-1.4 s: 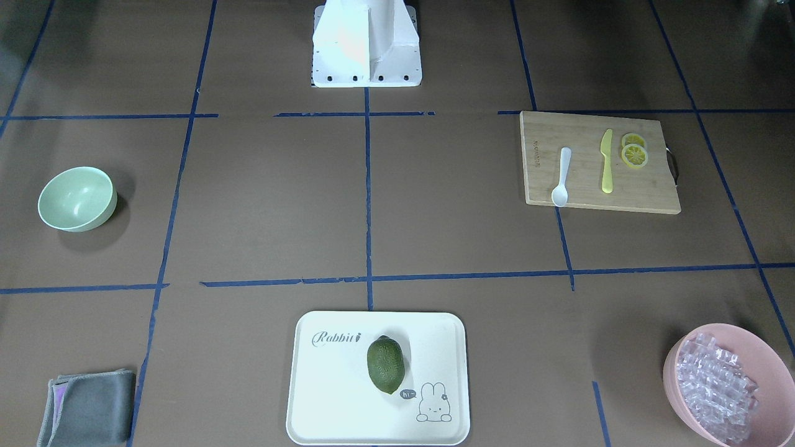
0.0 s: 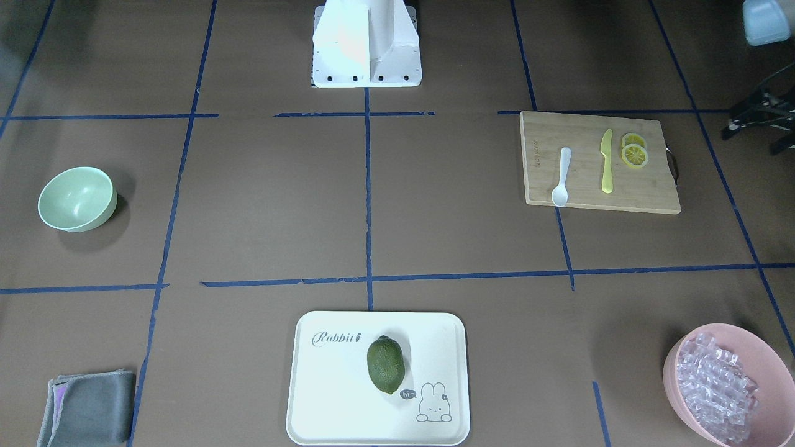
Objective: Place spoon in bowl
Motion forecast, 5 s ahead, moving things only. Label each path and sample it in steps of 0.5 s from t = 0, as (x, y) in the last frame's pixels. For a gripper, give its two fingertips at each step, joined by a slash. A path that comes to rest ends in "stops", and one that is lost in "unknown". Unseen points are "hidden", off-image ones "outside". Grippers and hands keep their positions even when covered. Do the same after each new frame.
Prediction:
mint green bowl: (77, 199) (77, 199) (77, 199) (77, 199) (77, 199) (96, 198) (181, 193) (266, 189) (342, 185) (352, 188) (363, 191)
robot's left gripper: (769, 151)/(725, 137) (681, 165)/(639, 151) (666, 168)/(624, 153) (663, 168)/(622, 153) (663, 168)/(622, 153) (662, 167)/(621, 152) (646, 163)/(605, 148) (603, 168)/(563, 153) (587, 169)/(547, 153) (581, 171)/(542, 155) (583, 175)/(545, 161)
robot's right gripper: outside outside outside (30, 192)/outside (66, 196)/(26, 201) (64, 204)/(46, 206) (115, 209)/(113, 210) (256, 193)/(255, 193) (321, 184)/(319, 184) (339, 185)/(337, 185) (347, 182)/(328, 180)

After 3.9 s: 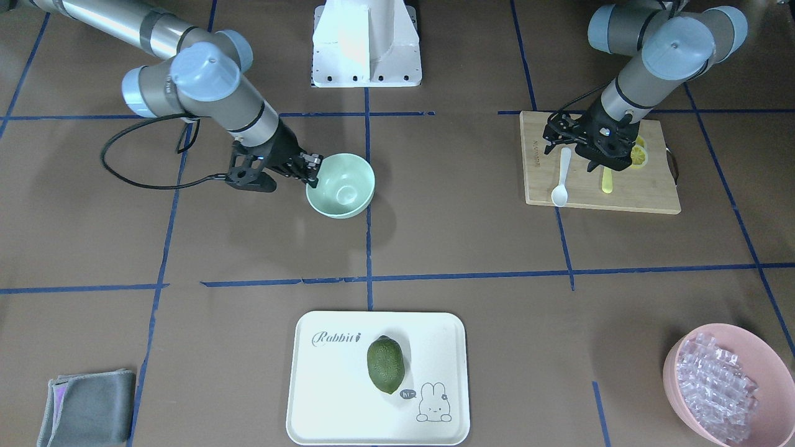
mint green bowl: (340, 185) (351, 188) (361, 191) stops
white plastic spoon: (562, 178) (562, 178) (562, 178) (562, 178) (562, 178) (562, 178) (562, 178) (557, 176) (539, 173) (463, 167) (410, 168)
robot's left gripper: (587, 169)/(548, 153) (582, 171)/(543, 155) (582, 175)/(544, 160) (583, 179)/(548, 167) (579, 181)/(549, 171) (577, 185)/(555, 177) (573, 184)/(553, 177) (564, 180)/(557, 178) (546, 177)/(539, 174) (473, 162)/(466, 159) (401, 165)/(394, 163)
robot's right gripper: (316, 185)/(315, 184) (338, 185)/(336, 185) (346, 184)/(332, 182) (301, 166)/(264, 163) (251, 170)/(215, 164) (243, 172)/(208, 165) (242, 173)/(207, 165) (243, 172)/(208, 165) (239, 171)/(204, 164) (205, 178)/(171, 169) (197, 181)/(163, 171)

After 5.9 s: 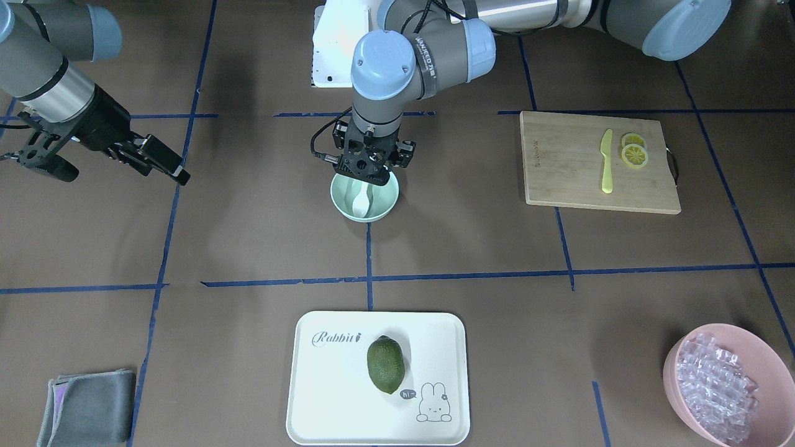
robot's left gripper: (387, 168)/(357, 159) (490, 177)/(444, 164) (672, 187)/(622, 171) outside outside outside outside outside outside outside outside
robot's right gripper: (187, 182)/(152, 173) (106, 186)/(66, 183) outside outside stops

